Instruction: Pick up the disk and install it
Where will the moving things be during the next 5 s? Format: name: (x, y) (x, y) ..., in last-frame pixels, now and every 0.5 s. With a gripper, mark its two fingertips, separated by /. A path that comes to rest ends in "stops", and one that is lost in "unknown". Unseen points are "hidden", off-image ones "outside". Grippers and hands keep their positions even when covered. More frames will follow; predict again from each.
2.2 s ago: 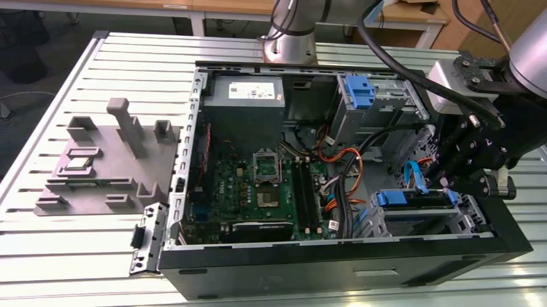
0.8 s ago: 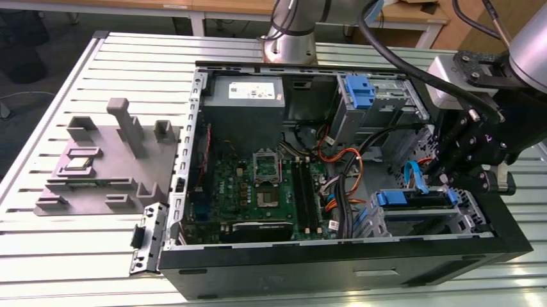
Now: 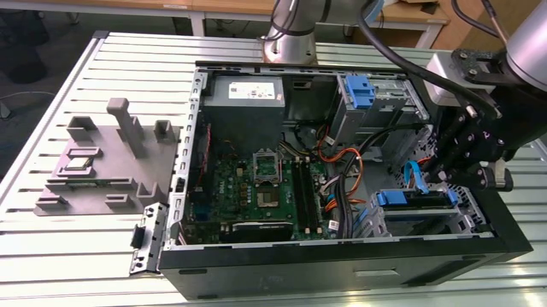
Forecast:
gripper: (435, 170)/(438, 179) (433, 167)/(436, 176) (431, 164)/(434, 172) (429, 160)/(432, 169) (428, 159)/(431, 167) (428, 158)/(431, 167) (428, 157)/(431, 165) (430, 156)/(433, 164) (437, 155)/(440, 164) stops

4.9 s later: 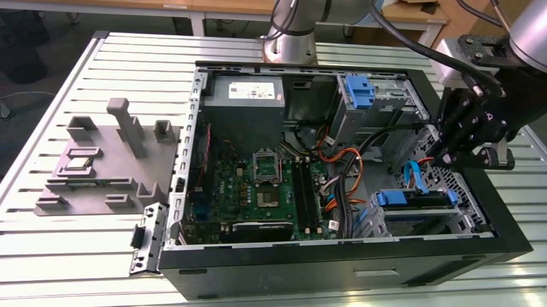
gripper: (439, 155)/(442, 163) (440, 154)/(443, 163) (445, 154)/(448, 162) (448, 154)/(452, 162) (449, 154)/(452, 162) (449, 152)/(453, 161) (451, 151)/(454, 159) (452, 153)/(456, 162) (452, 158)/(456, 166) stops

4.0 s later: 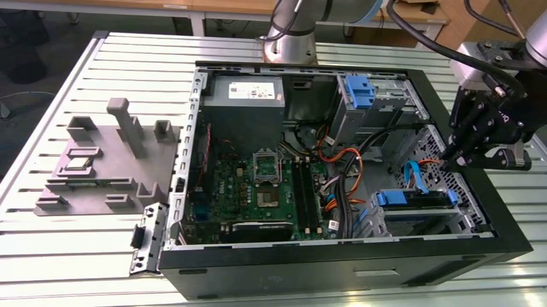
power cable with black plug: (435, 162) (434, 164) (433, 166) (432, 168) (431, 171) (431, 173) stops
gripper: (452, 158)/(456, 166) (452, 159)/(455, 167) (450, 161)/(454, 169) (446, 164)/(450, 172) (445, 169)/(449, 178) (448, 178)/(452, 187) (449, 182)/(453, 191) stops

